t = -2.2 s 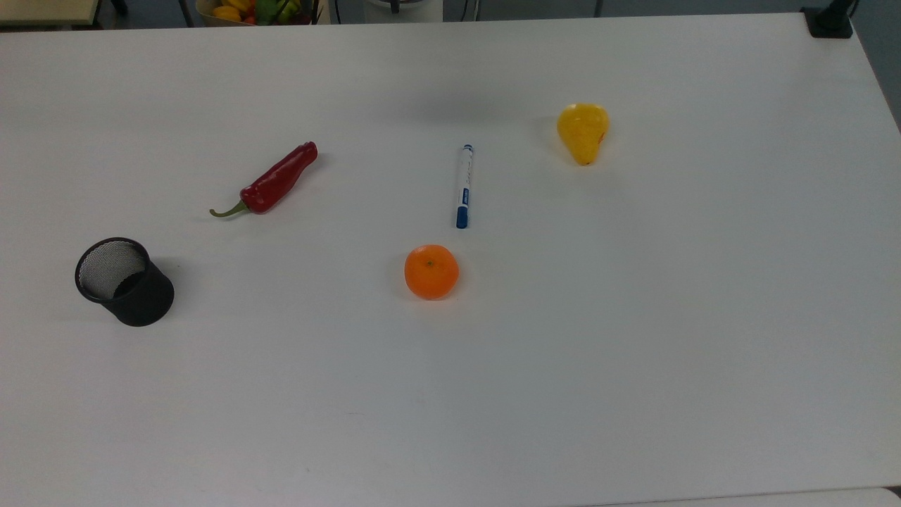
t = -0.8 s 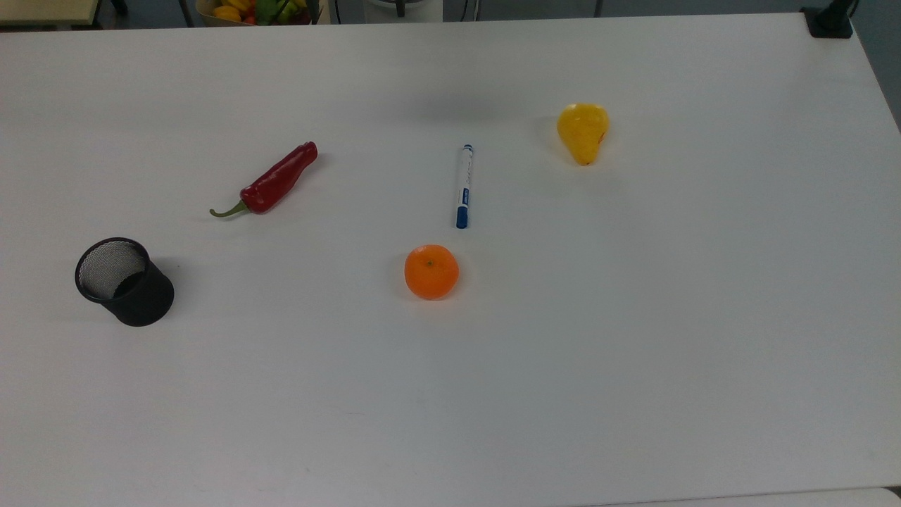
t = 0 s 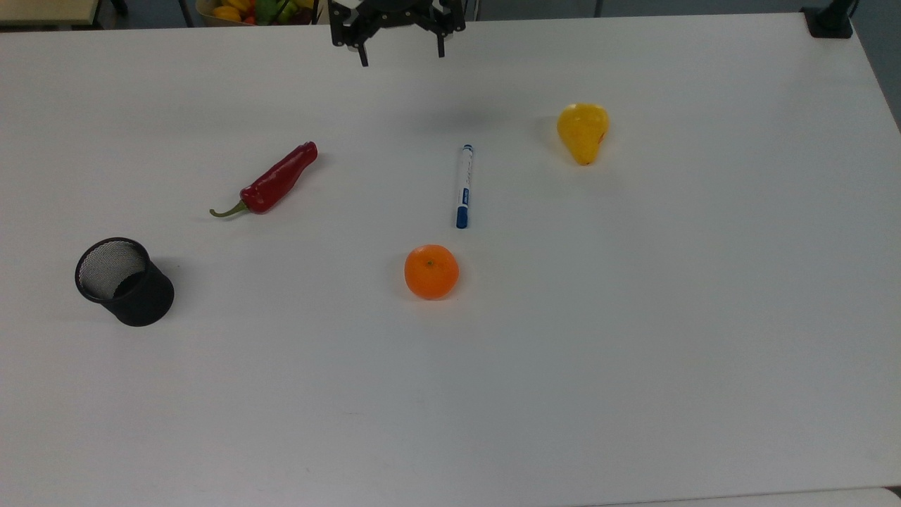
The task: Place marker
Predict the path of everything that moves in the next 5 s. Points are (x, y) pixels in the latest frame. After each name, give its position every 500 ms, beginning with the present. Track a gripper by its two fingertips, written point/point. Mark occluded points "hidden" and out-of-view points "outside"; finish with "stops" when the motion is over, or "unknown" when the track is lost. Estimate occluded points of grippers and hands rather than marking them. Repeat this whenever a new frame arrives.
white marker with blue cap: (465, 186) (465, 186) (465, 186) (465, 186) (465, 186) (465, 186) (465, 186) (464, 186) (458, 186) (437, 170) (400, 138)
gripper: (369, 62)/(438, 54) (385, 88)/(451, 84) (393, 126)/(457, 126) (412, 159)/(472, 158) (419, 176)/(474, 175) (432, 183)/(476, 181) (442, 184)/(474, 183) (452, 186)/(473, 185) (455, 186)/(465, 186) (433, 167)/(443, 168) (393, 138)/(405, 139)

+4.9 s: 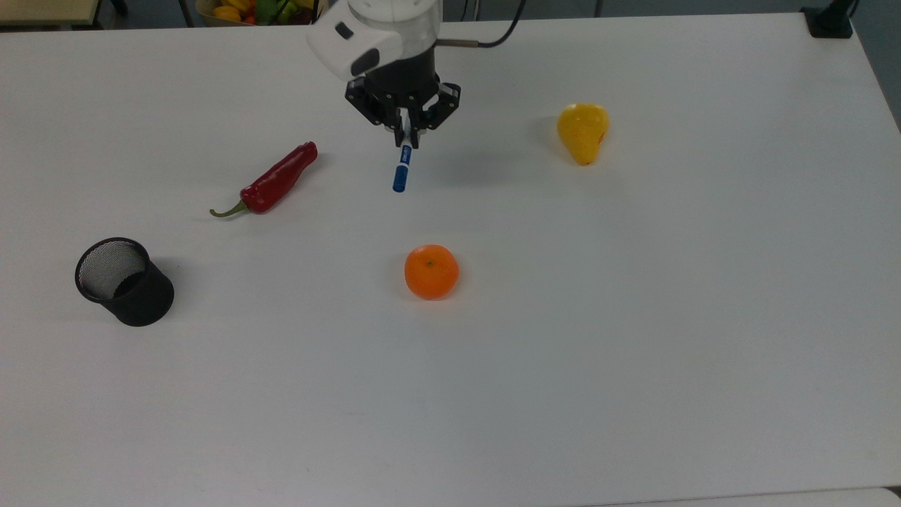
white marker with blue cap: (407, 144) (365, 118) (291, 113) (191, 148) (94, 186) (58, 212) (49, 242) (53, 258) (67, 263) (80, 273) (110, 286)
gripper: (403, 143)/(414, 144) (368, 113)/(381, 115) (283, 105)/(296, 107) (184, 154)/(198, 158) (96, 186)/(108, 191) (52, 216)/(63, 221) (50, 247)/(60, 253) (60, 261)/(70, 267) (75, 265)/(85, 271) (75, 264)/(88, 271) (63, 250)/(108, 275)

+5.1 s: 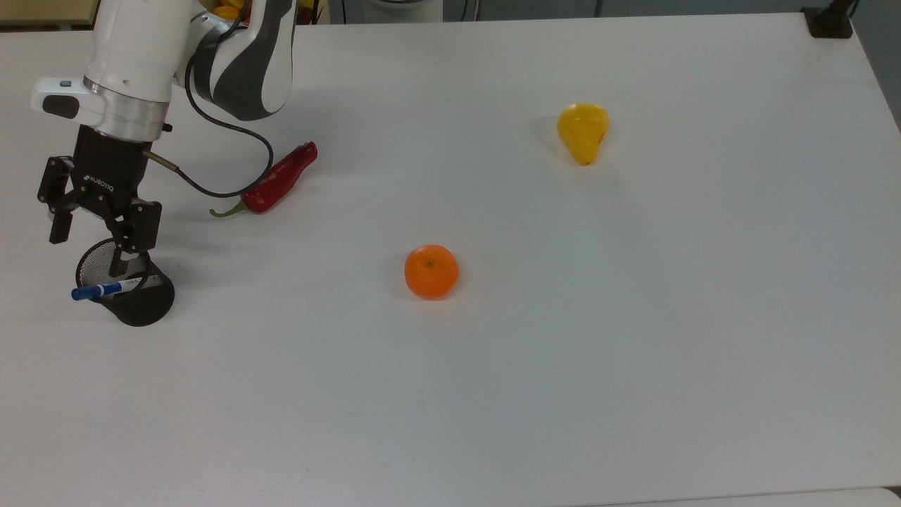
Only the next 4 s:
gripper: (61, 246)/(112, 275) (58, 242)/(115, 273) (61, 185)/(124, 210) (80, 86)/(144, 104) outside/(168, 9) outside outside/(362, 4) (302, 5)/(382, 9) (294, 7)/(373, 8)

